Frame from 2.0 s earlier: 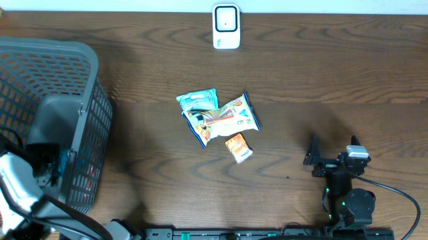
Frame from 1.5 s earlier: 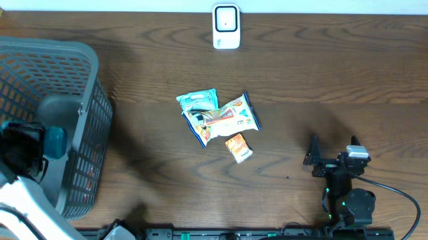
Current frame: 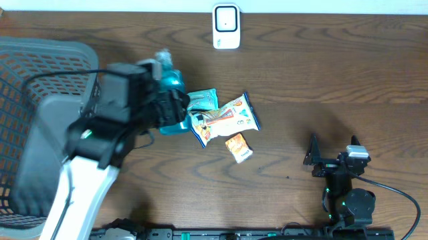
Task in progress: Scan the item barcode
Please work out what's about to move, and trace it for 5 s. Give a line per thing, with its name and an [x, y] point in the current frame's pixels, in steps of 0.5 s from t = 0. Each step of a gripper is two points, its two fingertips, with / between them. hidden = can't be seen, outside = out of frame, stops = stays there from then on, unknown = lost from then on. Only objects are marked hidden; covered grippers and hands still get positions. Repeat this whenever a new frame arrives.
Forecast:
blue mouthwash bottle: [171, 99] [182, 111] [194, 120] [205, 122] [217, 123] [221, 124] stops
teal wipes packet: [198, 102] [199, 101] [202, 100] [213, 97] [224, 94] [229, 93] stops
cream snack bag with blue ends: [222, 120] [224, 120] [229, 119] [244, 113] [259, 107] [265, 105] stops
robot's left gripper: [165, 104]/[187, 100] [175, 116]/[196, 113] [188, 123]/[206, 117] [208, 130]/[236, 126] [189, 102]/[224, 100] [128, 87]/[173, 83] [78, 85]/[132, 80] [33, 104]/[93, 93] [57, 104]/[110, 87] [6, 105]/[52, 70] outside/[14, 99]

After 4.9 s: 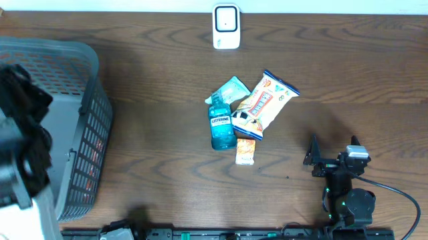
red snack bar: [90, 171] [90, 171] [90, 171] [90, 171] [90, 171] [81, 166] [72, 161] [63, 156] [63, 156] [63, 155] [57, 144]
robot's left gripper: outside/[15, 93] [9, 155]/[24, 115] [14, 155]/[25, 114] [37, 165]/[34, 126] [77, 166]/[70, 138] [91, 173]/[82, 147] [88, 169]/[79, 141] [53, 161]/[54, 130] [63, 170]/[54, 140] [69, 178]/[55, 155] [60, 168]/[60, 168]

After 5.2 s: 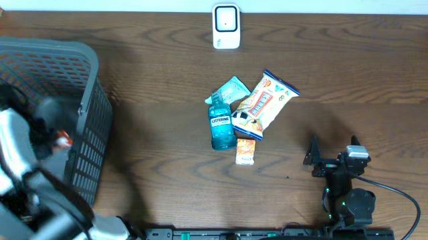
red snack bar: [53, 139] [51, 96] [150, 96] [180, 122] [189, 124] stops
robot's left gripper: [43, 152]/[43, 151] [35, 75]/[35, 74] [160, 98]/[162, 97] [183, 120]/[184, 120] [168, 120]/[199, 112] [135, 116]/[172, 107] [110, 119]/[149, 109] outside/[22, 63] outside outside outside

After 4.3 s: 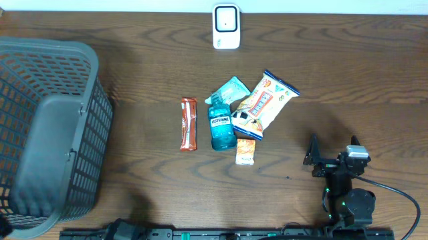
robot's left gripper: outside outside outside outside/[24, 167] [94, 119]/[133, 120] [108, 113]/[144, 112] [106, 125]/[143, 126] [113, 130]/[146, 129] [114, 138]/[145, 133] stops
robot's right gripper: [313, 134]/[350, 135] [313, 134]/[350, 135] [313, 134]/[350, 135] [313, 134]/[350, 135] [313, 134]/[350, 135] [313, 134]/[350, 135] [313, 134]/[350, 135] [313, 134]/[350, 135] [313, 134]/[349, 135] [295, 140]/[330, 132] [253, 124]/[284, 112]

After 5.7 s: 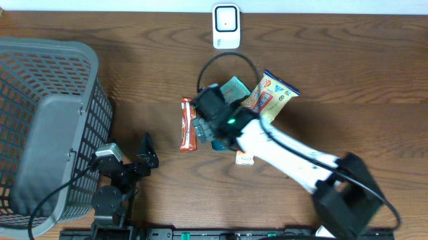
small orange tissue pack: [245, 152] [245, 152] [250, 154] [254, 158] stops
robot's right gripper: [201, 125]/[230, 113] [212, 126]/[235, 118] [222, 131]/[236, 125] [229, 141]/[236, 137] [215, 135]/[221, 131] [215, 136]/[225, 128] [218, 139]/[230, 131] [207, 126]/[234, 109] [227, 116]/[260, 94] [229, 145]/[255, 127] [220, 151]/[242, 133]

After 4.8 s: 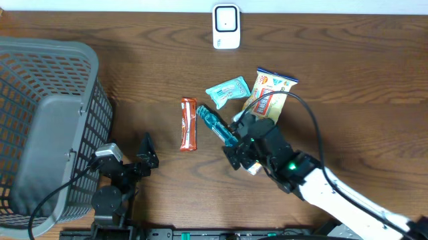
blue mouthwash bottle: [219, 129] [219, 129] [219, 129] [221, 127] [225, 147] [224, 170] [225, 151] [212, 96] [217, 42] [225, 15] [257, 8]
robot's right gripper: [222, 148]/[247, 129] [223, 150]/[239, 136] [222, 147]/[237, 136] [230, 144]/[235, 141] [234, 161]/[239, 156] [233, 198]/[235, 191] [233, 177]/[237, 169] [223, 110]/[229, 102] [227, 59]/[232, 52] [241, 25]/[246, 19] [257, 16]/[263, 11]

